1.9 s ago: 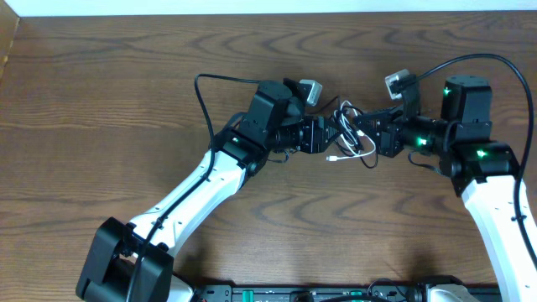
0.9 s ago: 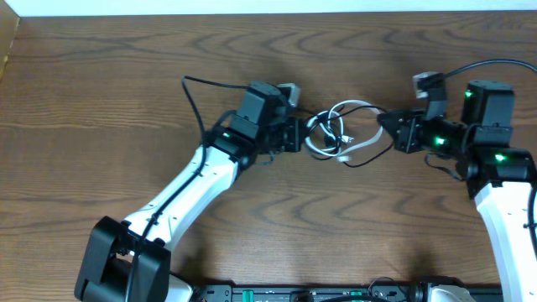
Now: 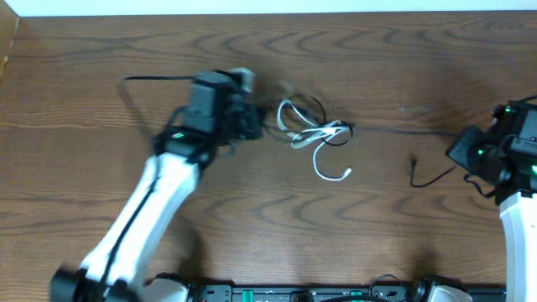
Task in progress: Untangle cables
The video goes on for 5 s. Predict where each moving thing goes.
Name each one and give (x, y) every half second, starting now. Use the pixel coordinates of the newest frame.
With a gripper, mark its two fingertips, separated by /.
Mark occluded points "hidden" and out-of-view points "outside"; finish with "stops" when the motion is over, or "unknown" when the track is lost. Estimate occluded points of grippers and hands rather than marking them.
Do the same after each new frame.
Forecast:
white cable: (312, 137) (265, 143) (270, 145) (287, 156) (292, 164) (295, 161) (333, 157) (350, 154) (372, 156) (438, 190) (449, 182)
long black cable: (299, 119) (256, 111) (262, 116) (283, 131) (288, 134) (289, 134) (298, 134) (264, 125) (225, 120) (203, 121) (211, 117)
short black cable: (382, 143) (315, 149) (292, 159) (298, 173) (301, 180) (303, 180) (343, 172) (319, 165) (246, 154) (191, 146) (191, 142)
robot's left gripper: (259, 109)/(261, 109) (215, 101)/(217, 101) (228, 104)/(230, 104) (283, 118)/(284, 118) (291, 118)/(292, 119) (289, 118)/(291, 118) (255, 118)/(257, 118) (177, 100)/(179, 99) (115, 107)/(116, 106) (73, 117)/(74, 116) (112, 111)/(113, 110)
robot's right gripper: (462, 146)/(462, 146) (444, 134)/(479, 160) (381, 132)/(400, 133) (329, 135)/(340, 134) (301, 142)/(316, 139) (305, 153)/(305, 153) (374, 158)/(374, 158) (440, 162)/(440, 162) (469, 163)/(469, 163) (500, 169)/(500, 169) (460, 143)/(460, 143)

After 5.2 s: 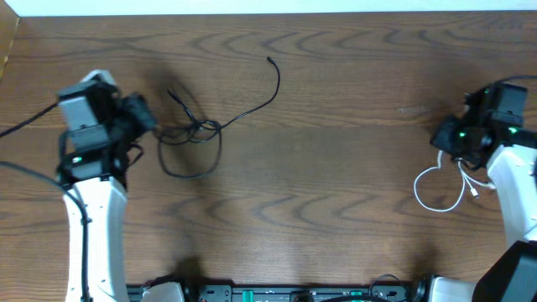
white cable: (453, 180) (436, 172) (426, 167) (426, 167) (426, 166) (415, 152) (393, 119) (441, 104) (503, 136) hidden hidden
long black cable: (214, 115) (262, 116) (286, 126) (288, 130) (286, 138) (280, 147) stops
short black cable: (190, 141) (246, 150) (286, 166) (290, 168) (293, 170) stops
robot's left gripper: (144, 105)/(146, 104) (240, 116)/(242, 116) (280, 138)/(282, 138) (284, 142)/(286, 143) (302, 148)/(330, 157) (280, 135)/(315, 146) (252, 137)/(289, 147) (252, 137)/(289, 146) (250, 140)/(287, 150) (243, 150)/(280, 160) (244, 150)/(281, 157)
robot's right gripper: (435, 135)/(435, 135) (396, 133)/(396, 133) (386, 135)/(386, 135) (387, 133)/(387, 133) (387, 133)/(387, 133) (389, 118)/(389, 118) (406, 92)/(406, 92) (478, 51)/(478, 51) outside outside outside

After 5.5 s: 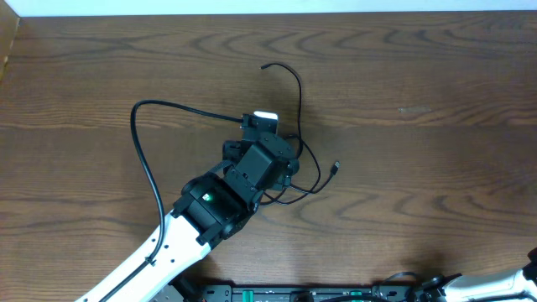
robot's left gripper: (248, 145)/(285, 151) (248, 145)/(285, 151) (251, 147)/(289, 154) (252, 148)/(290, 154) (253, 149)/(290, 156) (249, 155)/(286, 162) (251, 156)/(288, 164) (232, 131)/(273, 136) (190, 139)/(235, 139) (133, 176)/(179, 166) (146, 186)/(194, 176)
robot's right gripper: outside outside outside outside outside outside outside outside outside (443, 130)/(488, 146) (380, 154)/(421, 151)

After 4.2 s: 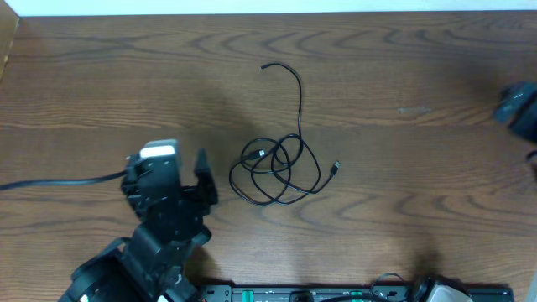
robot's left gripper: (157, 156)/(203, 151) (131, 183)/(176, 170) (151, 185)/(201, 177) (195, 160)/(246, 162) (224, 136)/(268, 149) (185, 128)/(226, 129) (212, 142)/(248, 145) (240, 148)/(275, 152) (246, 158)/(282, 166) (248, 173)/(282, 187) (256, 166)/(286, 184)
robot's right gripper: (504, 90)/outside (407, 147)/(449, 157) (377, 155)/(417, 151) (368, 162)/(405, 159) (371, 171)/(410, 168) (373, 174)/(411, 170) (373, 172)/(411, 169) (373, 171)/(411, 168) (373, 173)/(411, 170) (373, 176)/(411, 174) (373, 177)/(412, 175)

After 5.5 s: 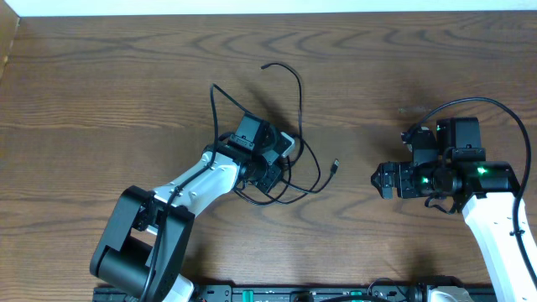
short black cable: (294, 170) (292, 166) (292, 165) (292, 165) (292, 165) (292, 165) (290, 165) (287, 165) (284, 165) (280, 167) (277, 168)
robot's left gripper: (273, 172)/(280, 178) (275, 159)/(282, 162) (267, 126)/(283, 135) (260, 141)/(284, 153) (263, 158)/(292, 173) (262, 166)/(290, 180) (275, 173)/(276, 173) (276, 146)/(278, 147) (272, 130)/(273, 131) (267, 133)/(269, 134) (267, 134)/(269, 134)
robot's right gripper: (373, 179)/(412, 177) (373, 177)/(412, 175) (368, 170)/(405, 168) (367, 170)/(403, 167) (367, 170)/(403, 167) (366, 172)/(403, 169) (364, 183)/(400, 181) (352, 174)/(382, 169) (312, 175)/(337, 159) (279, 174)/(304, 161) (270, 173)/(294, 157)

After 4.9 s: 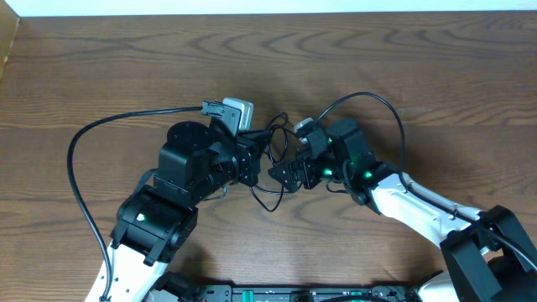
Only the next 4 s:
long black cable: (272, 153) (271, 153) (278, 141) (284, 129) (291, 117) (301, 107) (286, 121) stops
short black cable: (278, 168) (276, 168) (295, 164) (314, 159) (332, 155) (340, 144) (331, 155) (331, 159) (331, 161)
robot's left gripper: (267, 134)/(269, 135) (273, 131)/(275, 131) (254, 138)/(256, 138) (213, 121)/(215, 122) (193, 130)/(214, 131) (245, 128)/(263, 133) (269, 132)/(285, 137) (270, 131)/(285, 137) (283, 139)/(298, 146)
robot's right gripper: (271, 172)/(295, 157) (261, 181)/(276, 170) (302, 174)/(302, 174) (327, 160)/(327, 160) (342, 135)/(342, 135) (332, 127)/(332, 127) (326, 140)/(348, 131) (348, 145)/(382, 148) (350, 151)/(374, 156)

